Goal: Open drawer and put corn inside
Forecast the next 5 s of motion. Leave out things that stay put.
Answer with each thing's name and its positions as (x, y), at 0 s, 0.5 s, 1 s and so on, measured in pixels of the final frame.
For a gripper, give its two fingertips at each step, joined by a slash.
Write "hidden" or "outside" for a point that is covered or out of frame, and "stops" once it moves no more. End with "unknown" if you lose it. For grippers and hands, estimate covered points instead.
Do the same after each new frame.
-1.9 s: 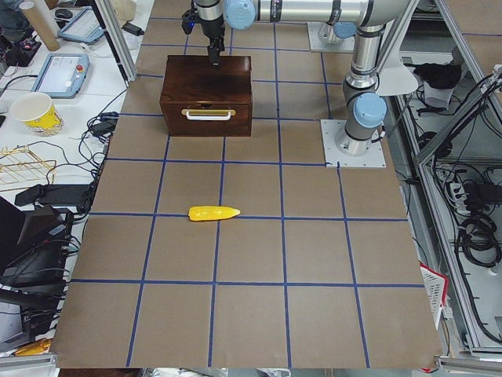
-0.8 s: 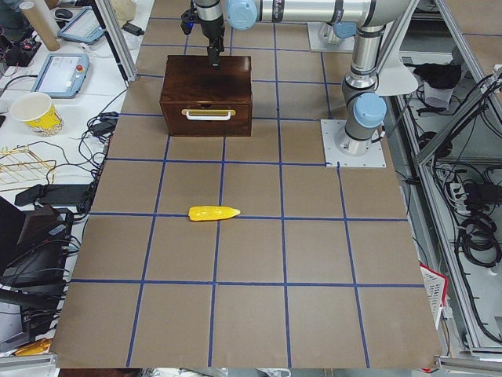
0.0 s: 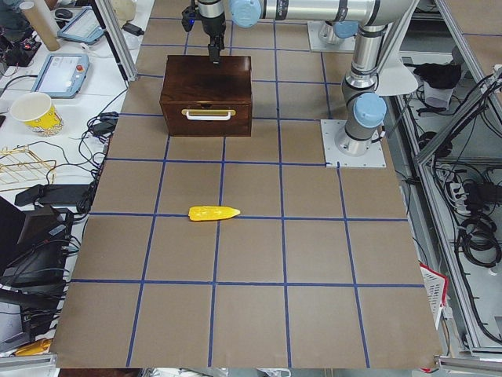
robot's left gripper: (218, 67)/(222, 50) (215, 72)/(217, 54) (211, 89)/(211, 69) (207, 116)/(209, 94) (201, 133)/(205, 111) (199, 137)/(203, 115) stops

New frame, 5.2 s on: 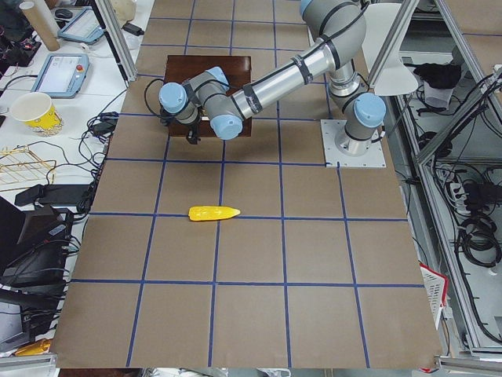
wooden drawer with white handle: (208, 104) (208, 105) (208, 107) (207, 108) (207, 110) (207, 111) (207, 113) (206, 115) (206, 118) (206, 120) (206, 123)
robot's left gripper: (199, 139)/(202, 117) (198, 139)/(201, 118) (195, 142)/(199, 121) (194, 144)/(198, 122) (194, 145)/(199, 124) (192, 147)/(198, 126) (191, 150)/(198, 129) (190, 151)/(197, 131) (189, 153)/(196, 133) (189, 157)/(197, 137) (189, 160)/(198, 139)

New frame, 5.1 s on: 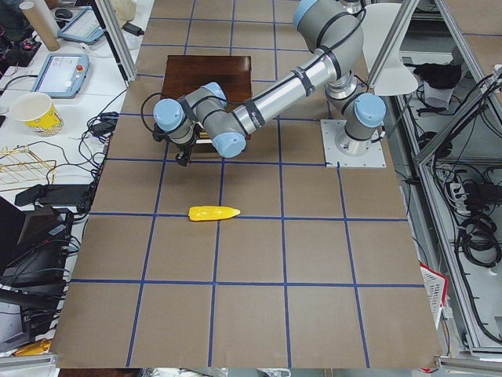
robot's left gripper: (189, 161)/(198, 140) (189, 162)/(198, 142) (186, 164)/(196, 144) (184, 165)/(195, 145) (184, 165)/(194, 145) (188, 166)/(198, 145) (195, 181)/(202, 158) (204, 199)/(207, 177) (207, 209)/(208, 187) (207, 221)/(208, 200) (206, 225)/(207, 205)

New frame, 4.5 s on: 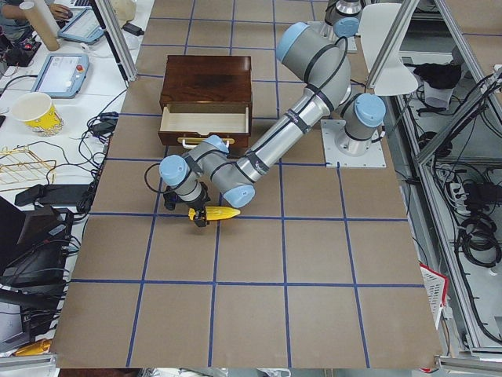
yellow corn cob: (213, 213) (211, 212) (210, 209) (201, 188) (198, 159) (196, 128) (196, 106) (199, 114) (200, 119) (199, 122) (198, 126)
robot's left gripper: (207, 222)/(208, 200) (206, 225)/(207, 206) (204, 217)/(205, 207) (194, 196)/(195, 186) (187, 159)/(189, 152) (185, 122)/(188, 116) (191, 112)/(193, 106) (194, 120)/(196, 114) (195, 125)/(197, 119) (196, 127)/(197, 121) (194, 131)/(197, 116)

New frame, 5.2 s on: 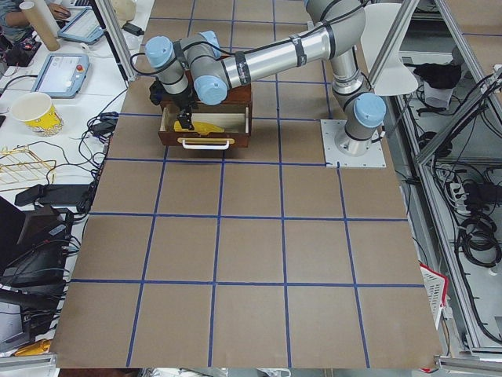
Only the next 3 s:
robot's left gripper: (193, 130)/(196, 111) (192, 113)/(196, 94) (197, 89)/(201, 71) (211, 74)/(215, 57) (218, 72)/(222, 55) (222, 69)/(226, 53) (227, 68)/(231, 51)

